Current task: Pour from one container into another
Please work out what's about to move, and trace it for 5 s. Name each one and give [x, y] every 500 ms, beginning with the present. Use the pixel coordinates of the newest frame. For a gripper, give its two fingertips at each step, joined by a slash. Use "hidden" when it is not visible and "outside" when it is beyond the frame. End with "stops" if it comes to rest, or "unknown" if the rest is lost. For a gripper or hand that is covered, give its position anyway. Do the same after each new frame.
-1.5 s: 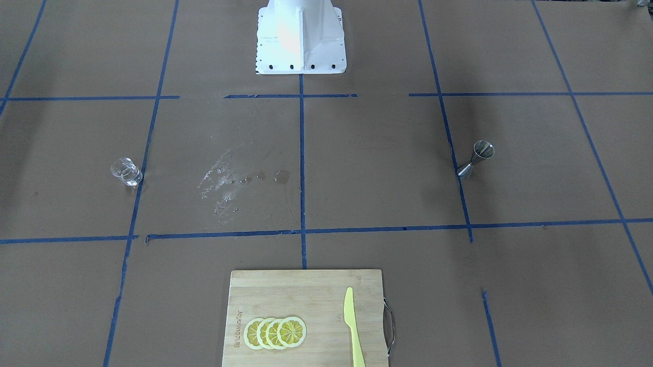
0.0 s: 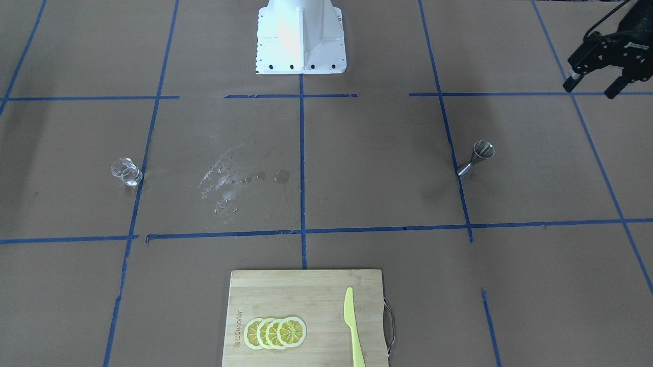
robot's left gripper: [608, 98]/[569, 91] [528, 92]/[496, 90] [500, 97]/[468, 98] [494, 100]/[460, 106] [484, 120]/[452, 129] [492, 130]/[461, 140] [486, 144]/[457, 155] [490, 150]/[461, 161] [493, 154]/[465, 165] [487, 159]/[461, 169] [486, 161]/[463, 171]

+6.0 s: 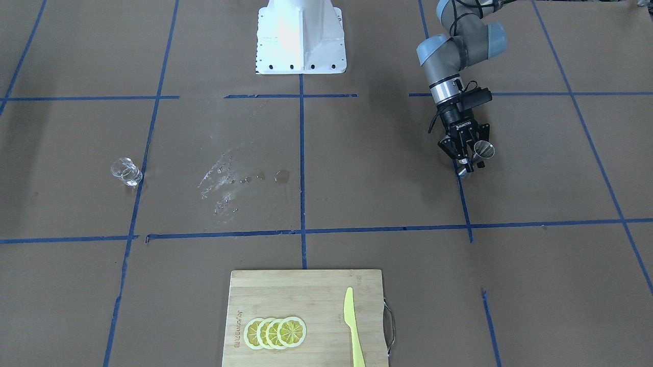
steel jigger: [475, 159] [471, 156] [467, 153] [458, 149] [432, 140] [410, 136] [392, 136] [382, 137] [373, 137] stops
robot's left gripper: [483, 166]/[469, 172] [484, 168]/[477, 170] [490, 165]/[483, 168] [458, 163]/[449, 164] [426, 154]/[416, 154] [414, 153]/[404, 152] [394, 151]/[384, 148] [374, 151]/[365, 148] stops
robot's right gripper: outside outside outside outside outside [30, 115]/outside [73, 113]/[30, 115] [87, 115]/[46, 116] [94, 116]/[54, 115] [106, 116]/[65, 115] [119, 128]/[79, 129]

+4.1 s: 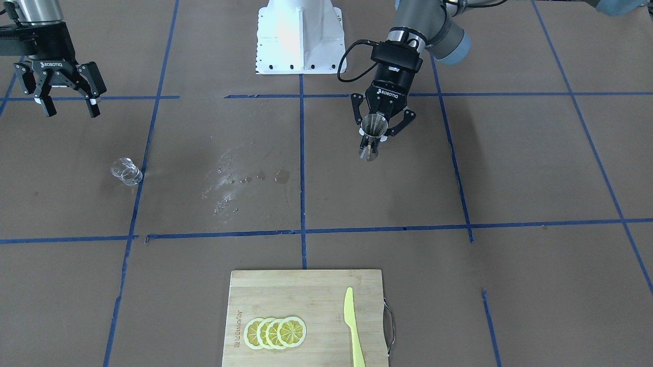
robot's right gripper: [95, 116]/[55, 115] [109, 117]/[68, 117] [119, 129]/[80, 131] [135, 137]/[96, 140] [150, 144]/[112, 147] [137, 155]/[98, 156] [141, 170]/[103, 172] [145, 177]/[107, 180] [152, 180]/[115, 183] [154, 179]/[117, 183] [150, 182]/[120, 186]

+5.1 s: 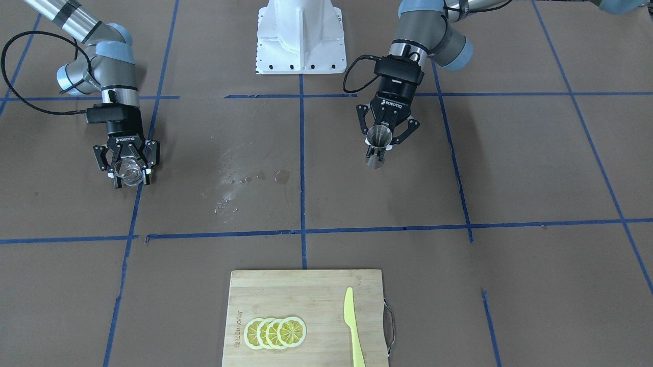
steel jigger: [377, 146] [371, 144] [365, 143] [359, 142] [339, 144] [317, 146] [301, 145] [294, 141] [287, 137] [284, 136] [281, 136]
small clear glass: [129, 172] [130, 168] [132, 164] [134, 160] [160, 148] [189, 135] [212, 125] [225, 119] [238, 112] [242, 109] [244, 106]
robot's left gripper: [379, 160]/[369, 157] [376, 158]/[367, 155] [374, 157]/[365, 154] [361, 155]/[352, 152] [334, 160]/[325, 156] [316, 164]/[308, 161] [302, 157]/[293, 153] [291, 151]/[283, 147] [288, 151]/[280, 147] stops
robot's right gripper: [149, 183]/[120, 186] [140, 188]/[119, 191] [137, 185]/[116, 188] [149, 175]/[126, 180] [174, 162]/[149, 167] [206, 148]/[180, 152] [230, 143]/[203, 146] [246, 138]/[221, 141] [250, 133]/[228, 134] [254, 128]/[235, 128] [261, 123]/[243, 123]

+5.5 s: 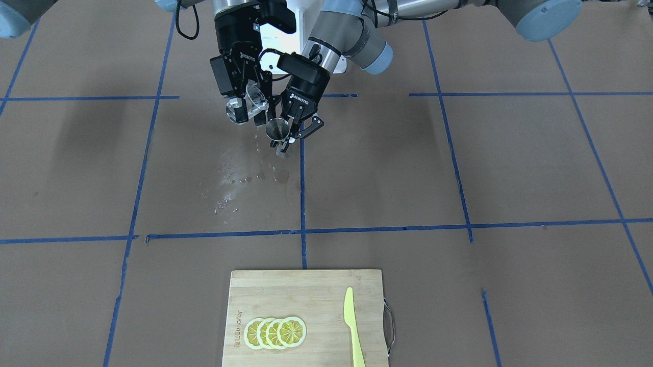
small clear glass: [247, 104] [246, 104] [246, 104] [245, 107] [244, 108] [246, 106] [249, 103] [250, 101] [249, 98] [231, 108] [211, 120]
robot's right gripper: [260, 122]/[244, 120] [257, 123]/[242, 120] [259, 123]/[245, 118] [256, 127]/[243, 122] [254, 129]/[242, 123] [253, 128]/[241, 121] [260, 124]/[247, 117] [262, 123]/[247, 116] [263, 119]/[244, 113] [250, 125]/[226, 119] [228, 139]/[200, 135]

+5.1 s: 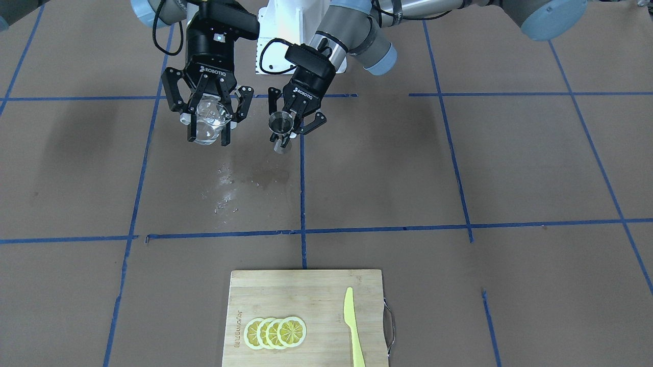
steel jigger: [281, 131] [306, 137] [340, 142] [393, 147] [435, 151] [472, 155] [505, 159] [508, 162] [509, 164] [504, 165] [499, 165]
small clear glass: [208, 121] [181, 127] [154, 133] [127, 139] [114, 143] [109, 146] [104, 149] stops
robot's left gripper: [282, 145]/[274, 141] [301, 150]/[292, 145] [342, 157]/[332, 153] [392, 159]/[382, 157] [445, 167]/[435, 166] [473, 169]/[464, 168] [505, 173]/[497, 173] [518, 176]/[510, 177] [508, 177]/[500, 178] [500, 177]/[492, 178] [498, 177]/[490, 178]
robot's right gripper: [225, 141]/[196, 137] [199, 146]/[169, 145] [170, 148]/[142, 150] [147, 154]/[122, 157] [122, 159]/[98, 160] [117, 161]/[96, 162] [117, 166]/[96, 166] stops

